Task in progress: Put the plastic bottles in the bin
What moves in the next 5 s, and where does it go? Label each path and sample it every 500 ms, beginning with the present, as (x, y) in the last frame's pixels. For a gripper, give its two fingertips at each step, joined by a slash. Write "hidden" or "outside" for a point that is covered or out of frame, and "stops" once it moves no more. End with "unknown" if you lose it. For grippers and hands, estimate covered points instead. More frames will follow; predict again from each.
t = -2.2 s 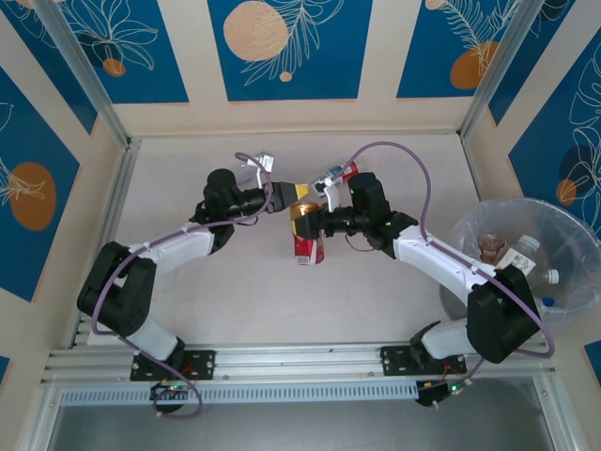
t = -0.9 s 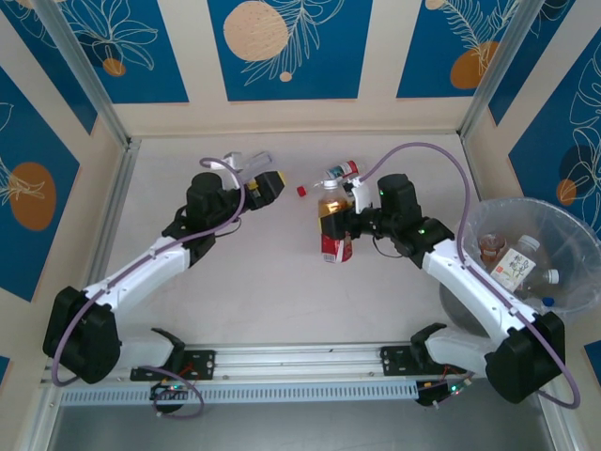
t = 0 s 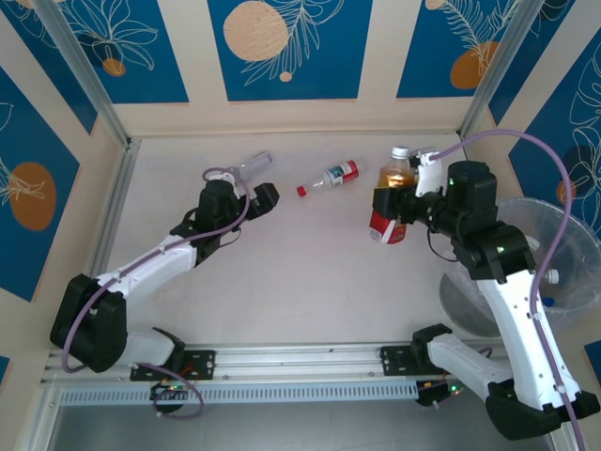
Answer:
amber bottle with red and gold label: (393, 197) (462, 201) (523, 206) (558, 231) (568, 252) (558, 263) (548, 275) (544, 279) stops
robot's left gripper: (250, 203)/(274, 191) (253, 205)/(277, 194) (260, 206)/(283, 193) (269, 201)/(289, 188) (267, 193)/(284, 177) (268, 191)/(285, 175) (262, 196)/(281, 180) (237, 165)/(266, 161) (220, 165)/(247, 173) (219, 167)/(244, 179) (227, 168)/(249, 178)
robot's right gripper: (375, 190)/(397, 184) (444, 183)/(474, 185) (517, 188)/(553, 199) (560, 206)/(591, 223) (561, 225)/(597, 248) (536, 219)/(578, 242) (502, 193)/(546, 219) (479, 186)/(520, 211) (441, 181)/(481, 194) (404, 184)/(442, 187) (405, 183)/(444, 185)

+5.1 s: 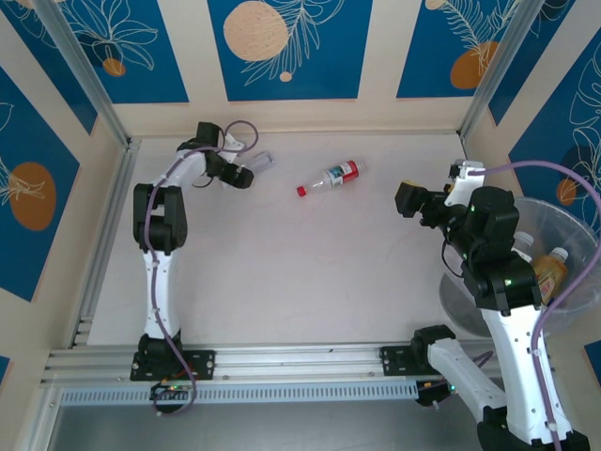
small clear unlabelled bottle: (248, 169) (250, 168) (250, 166) (261, 177) (283, 199) (300, 208) (322, 211) (329, 210) (338, 207) (407, 193) (476, 179)
robot's left gripper: (228, 172)/(249, 181) (230, 181)/(245, 187) (231, 183)/(243, 186) (236, 192)/(249, 195) (262, 219)/(275, 224) (281, 224)/(294, 230) (302, 224)/(314, 233) (309, 224)/(321, 233) (314, 218)/(332, 234) (304, 217)/(323, 237) (275, 202)/(304, 216)
robot's right gripper: (405, 183)/(445, 186) (406, 183)/(446, 186) (405, 185)/(445, 187) (360, 196)/(394, 190) (333, 195)/(365, 186) (319, 190)/(347, 199) (320, 182)/(343, 198) (327, 187)/(341, 195) (338, 183)/(350, 189) (347, 184)/(358, 189) (453, 151)/(469, 157)

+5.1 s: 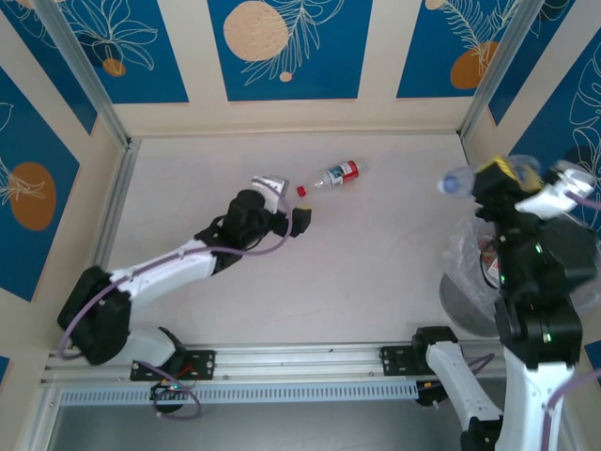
small clear unlabelled bottle: (489, 177) (543, 218) hidden (489, 252) (489, 252) (489, 252) hidden (489, 252) stops
clear bottle with red label and cap: (332, 177) (332, 177) (332, 177) (332, 176) (328, 171) (325, 163) (340, 163) (349, 170) (390, 176) (454, 186) (517, 195)
robot's left gripper: (276, 197)/(306, 208) (279, 177)/(306, 184) (299, 179)/(320, 191) (309, 190)/(324, 200) (308, 193)/(315, 198) (303, 193)/(310, 197) (322, 197)/(327, 203) (328, 203)/(332, 209) (333, 204)/(336, 211) (331, 199)/(339, 219) (301, 184)/(321, 204)
robot's right gripper: (495, 157)/(516, 164) (536, 204)/(561, 218) (514, 209)/(541, 229) (514, 205)/(547, 240) (486, 182)/(520, 211) (440, 172)/(463, 188) (370, 164)/(393, 177) (351, 145)/(371, 156) (354, 146)/(367, 152) (378, 151)/(392, 155) (517, 156)/(544, 168)

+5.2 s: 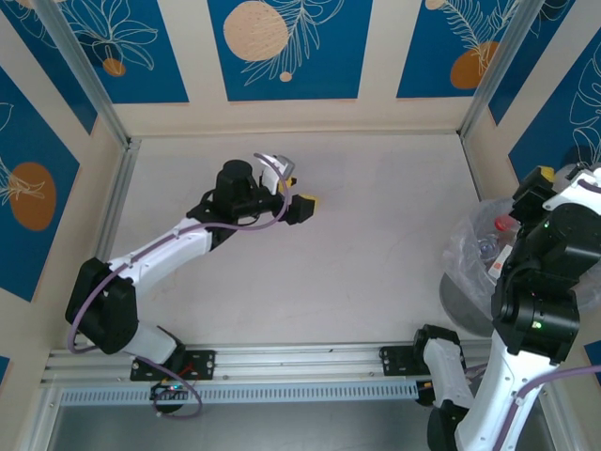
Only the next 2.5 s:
clear bottle with red label and cap: (543, 198) (557, 233) (568, 246) (573, 245) stops
robot's left gripper: (295, 181)/(316, 199) (274, 180)/(297, 187) (200, 182)/(232, 177) (143, 229)/(176, 217) (169, 230)/(201, 228) (171, 220)/(204, 218)
robot's right gripper: (552, 171)/(582, 186) (553, 201)/(598, 209) (432, 154)/(481, 146) (373, 218)/(404, 211) (369, 214)/(397, 208) (374, 214)/(402, 209)

